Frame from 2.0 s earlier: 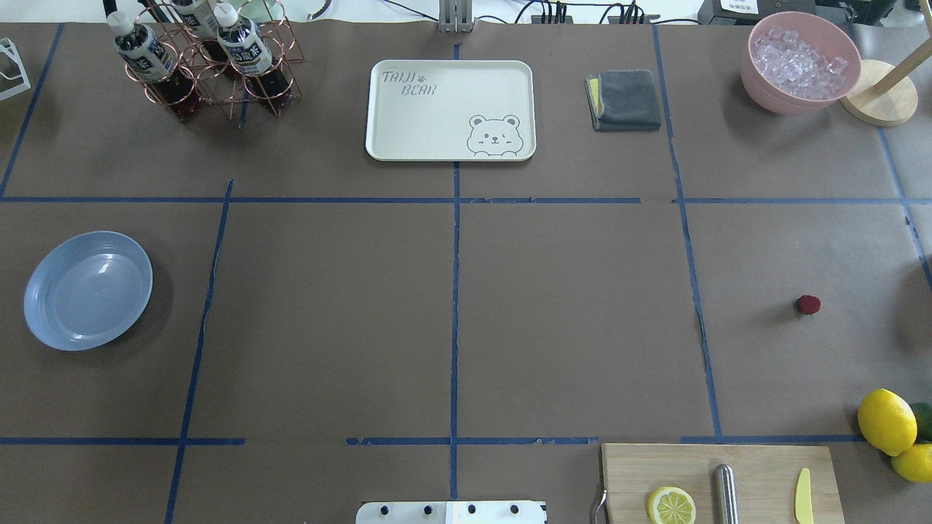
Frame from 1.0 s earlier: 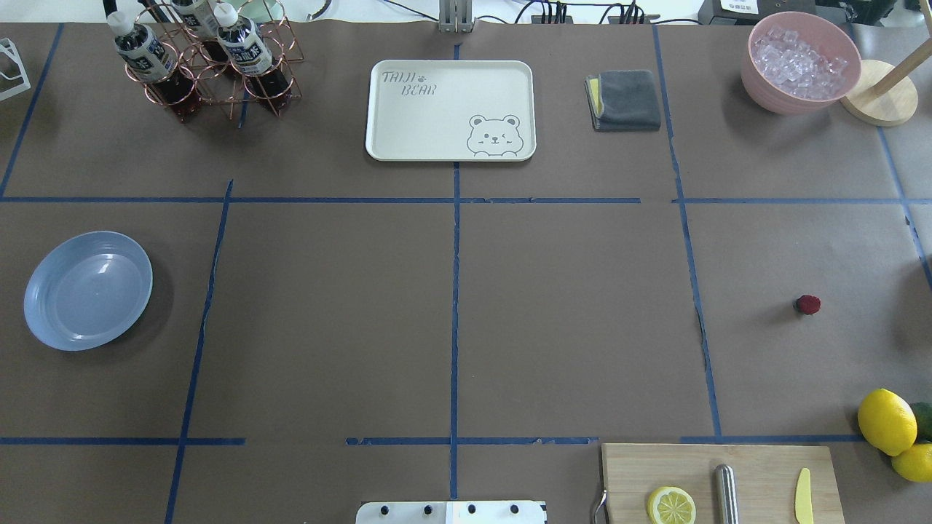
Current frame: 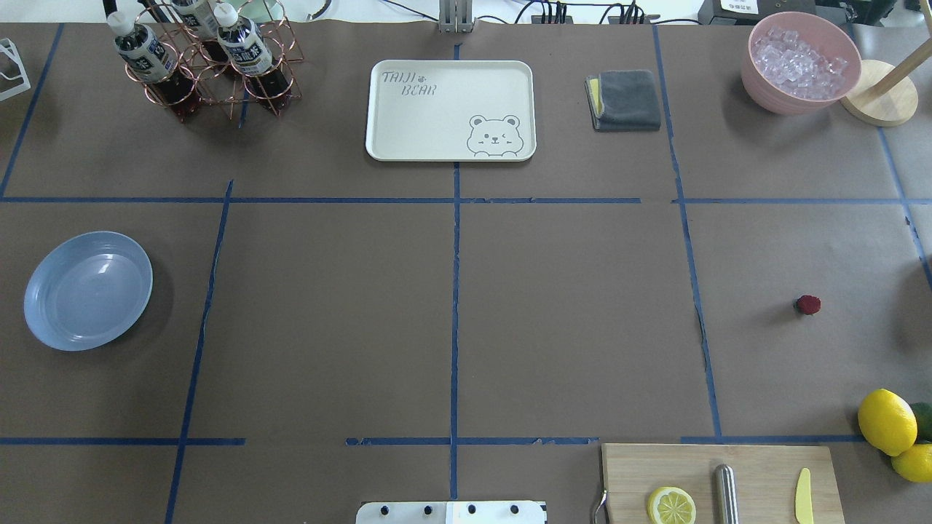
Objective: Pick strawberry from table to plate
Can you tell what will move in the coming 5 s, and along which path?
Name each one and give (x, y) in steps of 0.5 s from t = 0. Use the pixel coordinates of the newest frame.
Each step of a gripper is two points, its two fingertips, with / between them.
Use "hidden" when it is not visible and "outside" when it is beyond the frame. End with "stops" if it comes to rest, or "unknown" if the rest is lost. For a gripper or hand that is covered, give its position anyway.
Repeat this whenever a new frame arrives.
blue plate: (89, 290) (89, 290) (89, 290) (92, 291) (120, 299) (217, 299) (350, 295) (446, 297) (454, 305) stops
robot's left gripper: outside outside/(34, 260) (24, 277)/(66, 286) (37, 287)/(66, 293) (60, 288)/(67, 289) (146, 256)/(148, 256) (325, 268)/(328, 268) (389, 296)/(392, 296) (399, 302)/(402, 302) stops

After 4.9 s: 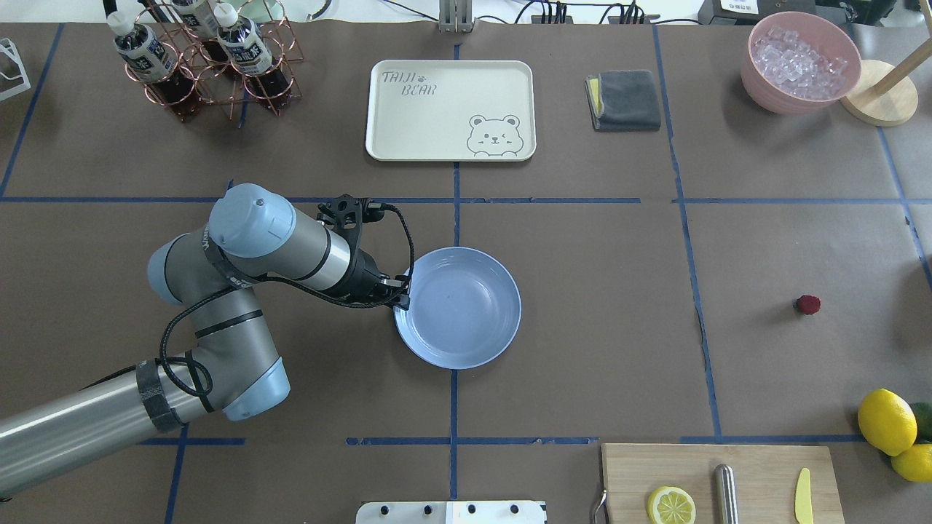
red strawberry: (808, 304) (808, 304) (808, 304) (808, 304) (808, 304) (806, 304) (749, 286) (596, 297) (492, 305) hidden hidden
robot's left gripper: (403, 305)/(407, 305) (399, 299)/(426, 300) (403, 297)/(440, 293) (398, 297)/(436, 292) (397, 297)/(436, 291) (398, 297)/(437, 291) (394, 297)/(433, 291) (363, 291)/(402, 284) (345, 290)/(383, 283) stops
robot's right gripper: outside outside (833, 262)/(885, 262) (793, 289)/(841, 288) (788, 303)/(834, 301) (796, 308)/(815, 306) (737, 285)/(754, 287) (564, 294)/(581, 301) (476, 304)/(494, 312) (454, 305)/(471, 312) (450, 304)/(467, 311)

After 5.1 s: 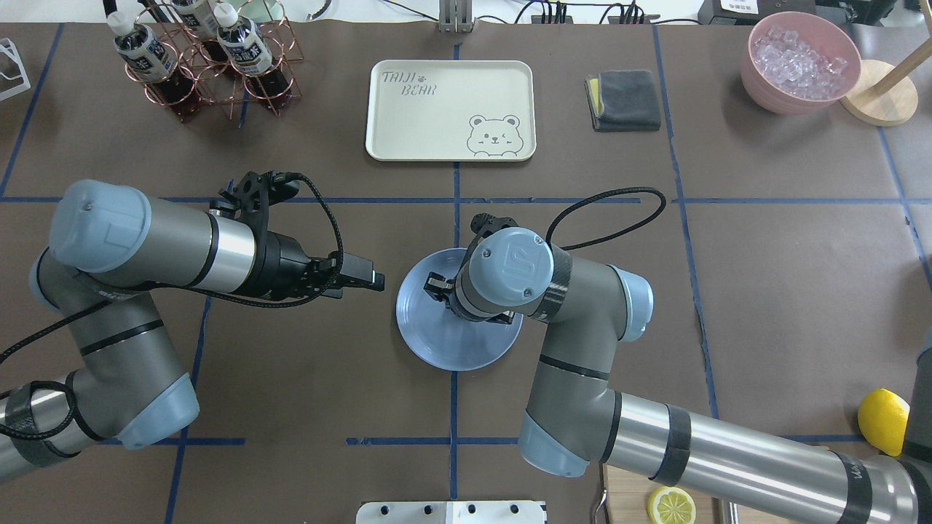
robot's left gripper: (344, 291)/(382, 284) (345, 291)/(383, 284) (332, 286)/(371, 279) (282, 267)/(320, 259) (171, 243)/(209, 246) (36, 226)/(73, 244) outside outside outside outside outside
robot's right gripper: (450, 303)/(467, 310) (436, 292)/(479, 309) (458, 286)/(509, 307) (576, 281)/(631, 298) (731, 269)/(791, 275) (903, 247)/outside outside outside stops

